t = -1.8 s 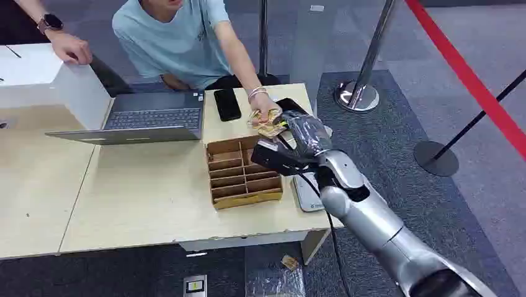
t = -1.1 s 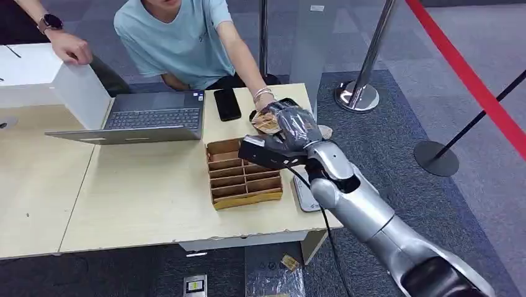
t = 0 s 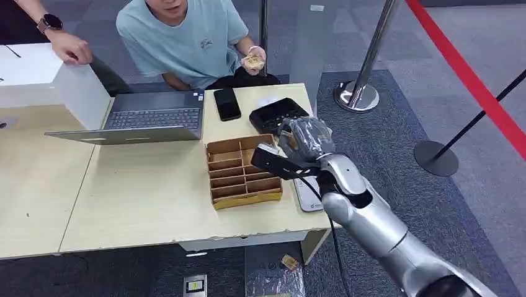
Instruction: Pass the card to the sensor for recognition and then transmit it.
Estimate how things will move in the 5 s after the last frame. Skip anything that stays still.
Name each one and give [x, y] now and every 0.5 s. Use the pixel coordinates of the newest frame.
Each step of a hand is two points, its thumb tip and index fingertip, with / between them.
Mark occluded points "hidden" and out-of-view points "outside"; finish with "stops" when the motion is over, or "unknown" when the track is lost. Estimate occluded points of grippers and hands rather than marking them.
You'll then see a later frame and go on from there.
small yellow card: [289, 140] [297, 161] [305, 182] [311, 199] [308, 188] [304, 183] [311, 183] [314, 192] [315, 197] [316, 162] [310, 118]
five-fingered robot hand: [287, 144]/[279, 130] [295, 164]/[288, 152] [303, 183]/[296, 174] [310, 199]/[302, 192] [306, 186]/[300, 178] [308, 175]/[307, 162] [316, 175]/[316, 161] [319, 185]/[320, 171] [320, 190]/[321, 175] [318, 162]/[317, 149] [310, 124]/[307, 114]
human hand with bracelets on the right: [262, 57]/[256, 68] [262, 61]/[255, 72] [261, 64]/[253, 75] [262, 65]/[253, 76] [270, 68]/[261, 76] [272, 70]/[264, 77] [270, 71]/[263, 80] [270, 72]/[261, 83] [270, 72]/[261, 83] [270, 64]/[263, 75] [274, 72]/[272, 83]

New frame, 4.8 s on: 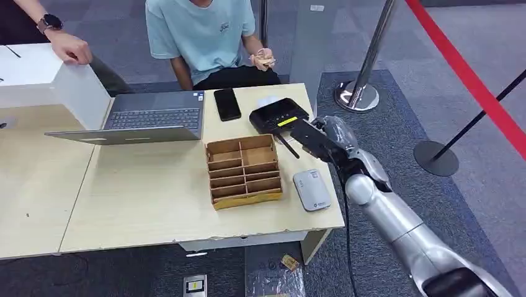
small yellow card: [316, 128] [301, 103] [280, 93] [250, 104] [255, 152] [259, 166] hidden hidden [261, 164] stops
five-fingered robot hand: [316, 134]/[313, 124] [302, 109]/[298, 98] [288, 99]/[282, 84] [271, 111]/[266, 86] [264, 129]/[256, 95] [261, 135]/[251, 101] [260, 149]/[252, 115] [263, 160]/[259, 137] [269, 165]/[267, 149] [274, 166]/[275, 154] [273, 164]/[276, 152]
human hand with bracelets on the right: [271, 57]/[265, 68] [277, 95]/[281, 105] [273, 113]/[281, 121] [253, 101]/[258, 108] [251, 143]/[259, 147] [256, 130]/[255, 137] [257, 75]/[248, 82] [259, 76]/[252, 82] [262, 84]/[254, 87] [266, 79]/[258, 85] [272, 71]/[266, 80]
human hand on the left: outside outside outside outside outside outside outside [190, 88]/[182, 95] [180, 88]/[170, 98] [179, 88]/[169, 98] outside

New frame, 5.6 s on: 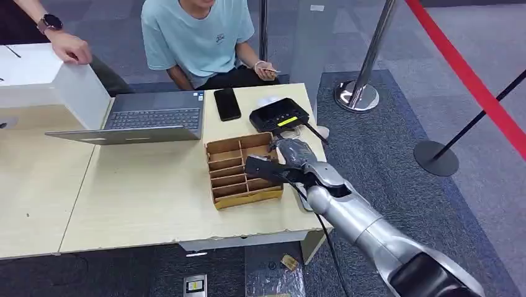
small yellow card: hidden hidden hidden hidden [259, 167] [259, 167] [254, 169] [247, 171] stops
wooden compartment organizer: [244, 170] [243, 170] [242, 171] [244, 170] [244, 170] [244, 170] [239, 172] [233, 176] stops
five-fingered robot hand: [269, 162]/[270, 148] [265, 166]/[268, 153] [265, 167]/[269, 156] [267, 163]/[271, 151] [270, 153]/[273, 139] [267, 157]/[270, 134] [261, 160]/[262, 137] [255, 162]/[253, 140] [255, 161]/[253, 138] [250, 165]/[248, 151] [246, 172]/[241, 158]
human hand with bracelets on the right: [275, 71]/[270, 79] [274, 74]/[267, 82] [269, 76]/[261, 84] [270, 76]/[260, 83] [271, 76]/[262, 84] [271, 72]/[264, 83] [270, 72]/[263, 83] [270, 74]/[261, 84] [278, 71]/[274, 82] [283, 66]/[278, 78] [289, 57]/[285, 69]

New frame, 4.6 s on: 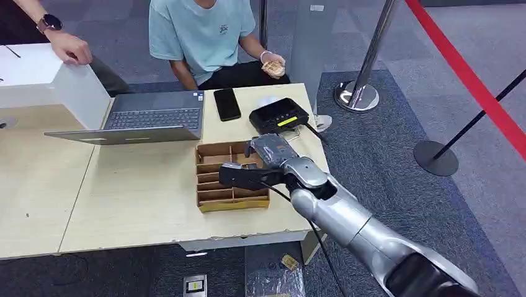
small yellow card: [247, 171] [247, 170] [249, 169] hidden hidden hidden hidden hidden [259, 139] [265, 101] [266, 94]
wooden compartment organizer: [233, 176] [233, 176] [233, 176] [234, 175] [236, 174] [236, 174] [234, 175] [234, 175] [237, 166] stops
five-fingered robot hand: [248, 167]/[247, 155] [245, 173]/[240, 158] [251, 172]/[247, 162] [254, 169]/[252, 157] [256, 167]/[255, 154] [254, 168]/[253, 155] [249, 171]/[249, 161] [250, 170]/[251, 162] [256, 142]/[258, 133] [265, 105]/[265, 94] [270, 101]/[268, 88]
human hand with bracelets on the right: [284, 65]/[279, 77] [290, 55]/[287, 66] [288, 53]/[284, 65] [279, 64]/[273, 75] [272, 73]/[265, 84] [276, 74]/[269, 83] [284, 67]/[279, 79] [286, 61]/[283, 73] [285, 59]/[283, 71] [268, 51]/[260, 62] [268, 62]/[266, 72]
human hand with wristwatch: [76, 62]/[89, 62] [76, 62]/[89, 62] [76, 62]/[89, 62] [76, 62]/[89, 62] [76, 62]/[89, 62] [76, 62]/[89, 62] [76, 62]/[89, 62] [62, 56]/[74, 54] outside outside outside

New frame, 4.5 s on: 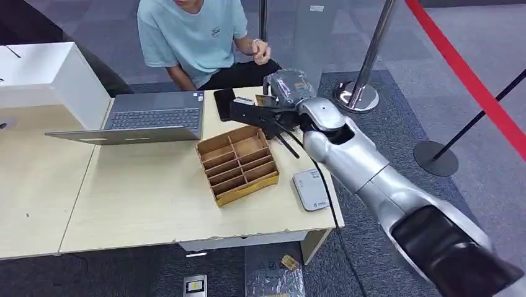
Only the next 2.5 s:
small yellow card: [265, 101] [266, 94] [267, 88] [265, 83] [250, 82] [236, 81]
five-fingered robot hand: [265, 105]/[265, 94] [270, 101]/[268, 88] [274, 97]/[270, 82] [286, 94]/[281, 77] [329, 96]/[327, 70] [372, 98]/[373, 64]
human hand with bracelets on the right: [268, 51]/[260, 62] [268, 62]/[266, 72] [267, 73]/[272, 82] [265, 82]/[273, 90] [255, 80]/[256, 89] [246, 79]/[238, 87]

